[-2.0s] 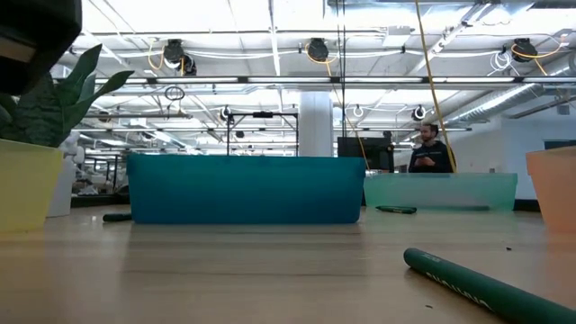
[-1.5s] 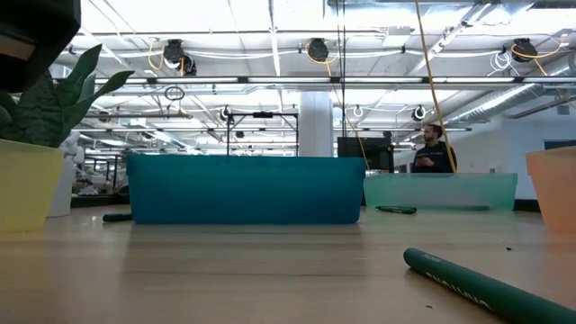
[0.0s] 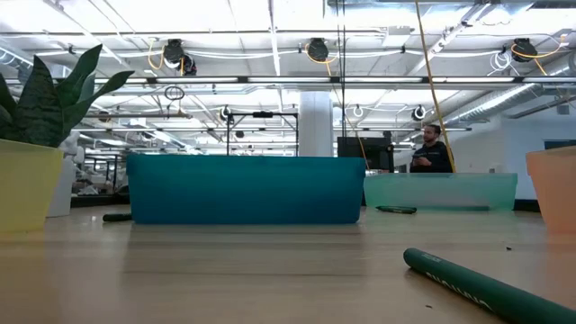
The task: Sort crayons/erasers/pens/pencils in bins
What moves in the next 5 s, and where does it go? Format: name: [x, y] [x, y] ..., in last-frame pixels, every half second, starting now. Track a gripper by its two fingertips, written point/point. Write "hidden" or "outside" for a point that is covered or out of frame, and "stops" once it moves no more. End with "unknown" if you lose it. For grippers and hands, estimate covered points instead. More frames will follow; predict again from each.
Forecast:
teal plastic bin: [246, 189] [246, 189] [246, 189] [246, 189] [246, 189] [246, 189] [272, 189] [293, 189] [263, 188] [256, 188] [279, 188]
robot's left gripper: outside outside outside outside outside [73, 134]/[95, 129] [122, 168]/[142, 165] [194, 156]/[212, 144] [144, 145]/[163, 134] [112, 165]/[134, 159] [197, 187]/[218, 177]

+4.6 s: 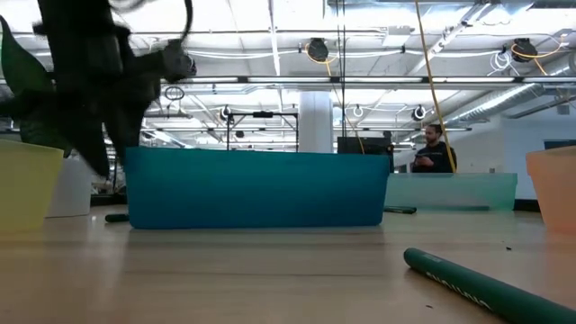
teal plastic bin: [256, 188] [285, 189] [314, 189] [320, 189] stops
green pen with white lettering: [493, 293] [493, 293] [493, 293] [493, 293] [493, 293] [493, 293] [493, 293] [493, 293] [493, 293] [493, 293] [477, 301]
robot's left gripper: [104, 179]/[128, 174] [191, 187]/[212, 178] [139, 199]/[159, 198] [127, 229]/[145, 230] [129, 230]/[133, 231] [128, 177]/[130, 177] outside outside outside outside [82, 48]/[104, 23]
robot's right gripper: outside outside outside outside outside outside outside [563, 43]/[403, 50] outside/[428, 273] [541, 302]/[467, 288] [494, 292]/[480, 289]

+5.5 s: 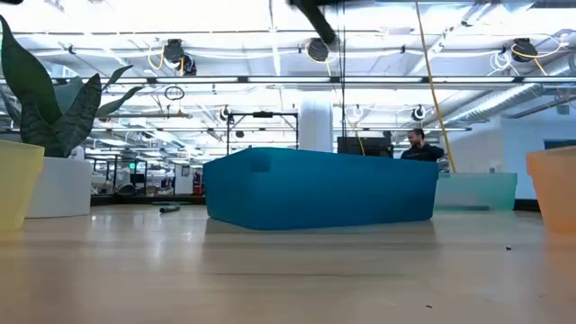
green pen with white lettering: [313, 16] [286, 3] hidden hidden hidden hidden hidden hidden hidden hidden hidden
robot's left gripper: [96, 5]/outside outside outside outside outside outside outside outside outside outside [203, 63]/[224, 54]
robot's right gripper: [331, 8]/[325, 8] outside outside outside outside outside outside outside outside outside outside

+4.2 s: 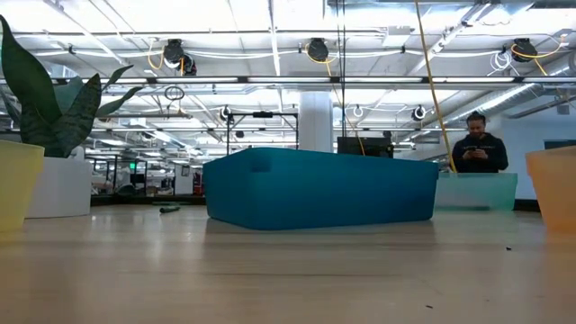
robot's left gripper: outside outside [179, 95]/[204, 91] [169, 171]/[194, 171] [153, 211]/[180, 213] [168, 220]/[170, 220] [210, 144]/[211, 144] outside outside outside outside
robot's right gripper: outside outside outside outside outside outside outside outside outside [386, 40]/[392, 52] [285, 121]/[305, 137]

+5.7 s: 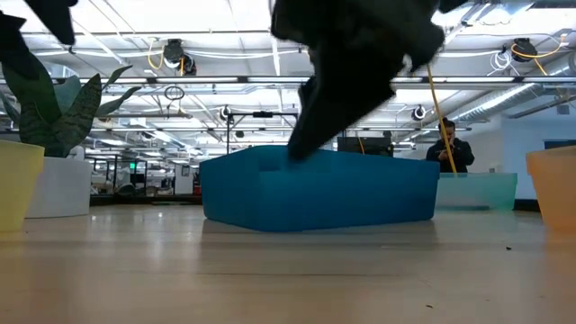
teal plastic bin: [319, 189] [338, 175] [337, 160] [339, 163] [329, 186] stops
robot's left gripper: [29, 81]/[62, 47] [74, 80]/[109, 44] [103, 90]/[136, 61] [97, 81]/[125, 48] [104, 64]/[131, 31] [199, 40]/[201, 2] [237, 61]/[238, 34] [236, 72]/[237, 48] [245, 48]/[253, 24] [243, 8]/outside [266, 16]/outside
robot's right gripper: [301, 156]/[296, 162] [255, 175]/[255, 175] [213, 135]/[213, 135] [178, 119]/[178, 119] [153, 76]/[175, 96] [360, 65]/[376, 68] [412, 181]/[433, 180] [386, 207]/[407, 207] [400, 217]/[409, 216] [395, 209]/[396, 209] [297, 11]/[297, 13]

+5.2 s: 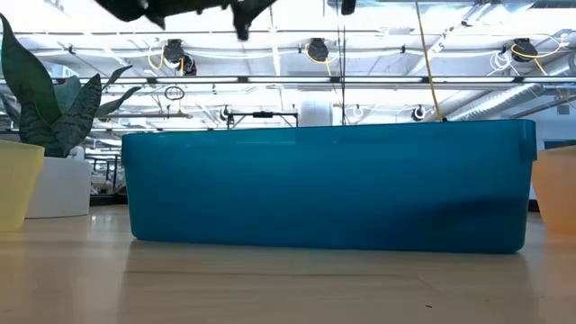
robot's left gripper: outside outside outside outside outside outside outside outside outside outside [25, 18]/outside
robot's right gripper: outside outside outside outside outside outside/[348, 10] [384, 27]/[390, 51] [483, 128]/[505, 127] [561, 178]/[574, 175] outside outside

